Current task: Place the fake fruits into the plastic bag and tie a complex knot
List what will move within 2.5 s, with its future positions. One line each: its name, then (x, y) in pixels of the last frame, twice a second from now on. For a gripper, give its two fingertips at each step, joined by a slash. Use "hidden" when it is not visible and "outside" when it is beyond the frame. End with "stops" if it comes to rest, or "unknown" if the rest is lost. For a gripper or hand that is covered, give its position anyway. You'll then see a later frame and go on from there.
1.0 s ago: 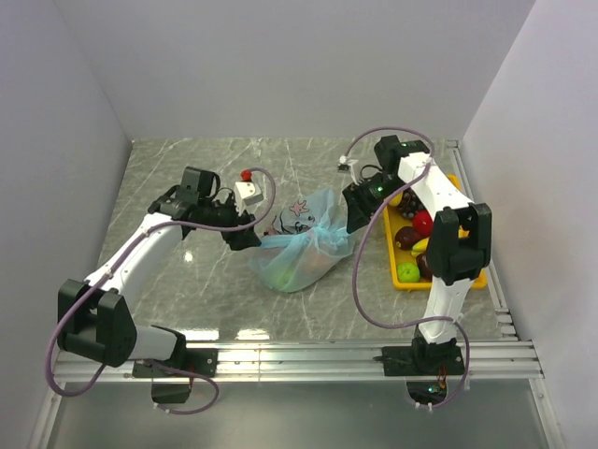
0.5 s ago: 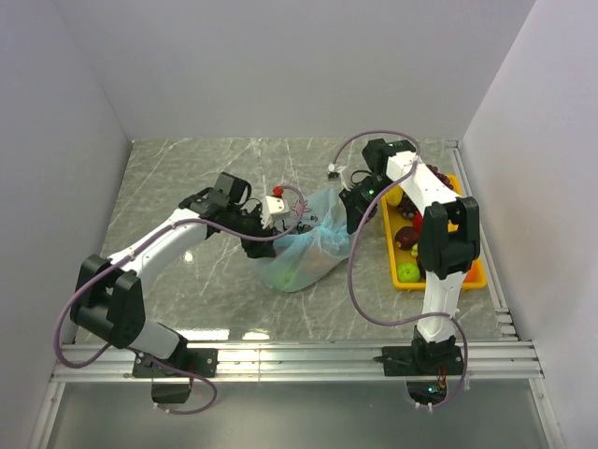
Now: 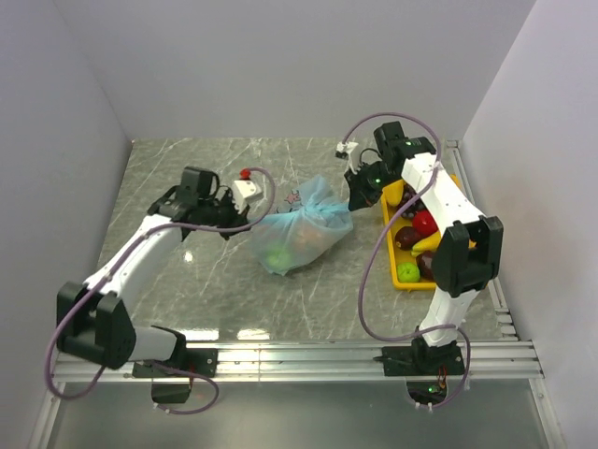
blue plastic bag with fruit: (301, 229) (281, 235) (276, 217) (275, 223) (291, 220) (291, 220)
robot's left gripper: (249, 227)/(249, 227) (222, 240)/(222, 240) (212, 205)/(212, 205) (215, 231)/(215, 231) (183, 187)/(206, 199) (177, 159)/(206, 159)
robot's right gripper: (352, 209)/(352, 209) (349, 214)/(349, 214) (344, 180)/(344, 180) (342, 209)/(342, 209) (353, 178)/(374, 166) (355, 160)/(378, 160)

